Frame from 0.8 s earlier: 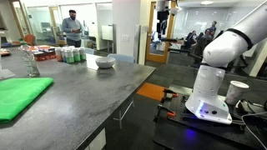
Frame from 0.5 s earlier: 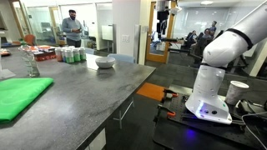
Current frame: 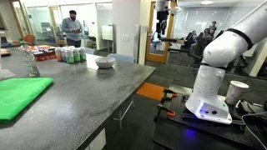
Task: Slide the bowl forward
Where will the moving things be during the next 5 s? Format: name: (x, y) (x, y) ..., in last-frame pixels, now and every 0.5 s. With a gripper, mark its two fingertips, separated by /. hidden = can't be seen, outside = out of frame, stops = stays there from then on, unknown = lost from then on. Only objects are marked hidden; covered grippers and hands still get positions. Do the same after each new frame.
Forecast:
white bowl: (105, 63) (105, 63) (105, 63) (105, 63) (105, 63) (105, 63) (105, 63) (104, 63) (109, 64) (120, 70) (125, 74)
gripper: (162, 35)/(159, 38) (144, 37)/(139, 39) (130, 50)/(124, 50) (125, 57)/(117, 57) (120, 61)/(111, 60) (119, 61)/(110, 59) (117, 65)/(111, 64) (114, 64)/(113, 64) (118, 64)/(117, 64) (129, 70)/(129, 70) (133, 76)/(133, 76)

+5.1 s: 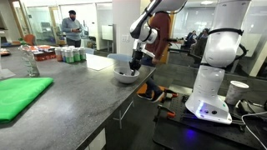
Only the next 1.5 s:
gripper: (133, 76)/(133, 76) (134, 72)/(134, 72) (136, 71)/(134, 72) (141, 61)/(137, 64)

